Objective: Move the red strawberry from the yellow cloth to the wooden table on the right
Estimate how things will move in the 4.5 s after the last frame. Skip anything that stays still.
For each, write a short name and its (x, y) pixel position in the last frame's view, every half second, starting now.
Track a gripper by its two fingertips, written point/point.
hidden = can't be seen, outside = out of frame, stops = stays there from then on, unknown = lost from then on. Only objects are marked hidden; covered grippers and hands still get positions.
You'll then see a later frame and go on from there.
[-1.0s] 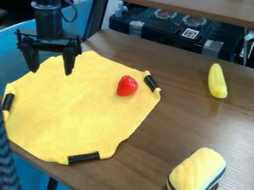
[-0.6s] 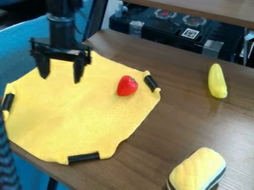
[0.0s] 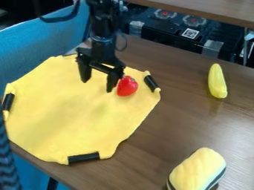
red strawberry: (127, 86) (129, 85) (128, 85) (126, 86) (127, 86) (128, 86) (148, 95) (174, 107) (183, 116) (188, 123)
black robot gripper: (85, 82)/(109, 92) (99, 76)/(124, 84) (104, 79)/(128, 87) (109, 81)/(132, 91) (112, 82)/(134, 91) (115, 83)/(135, 91) (135, 92)/(157, 103) (160, 104)/(184, 117) (161, 104)/(188, 119) (157, 102)/(187, 117)

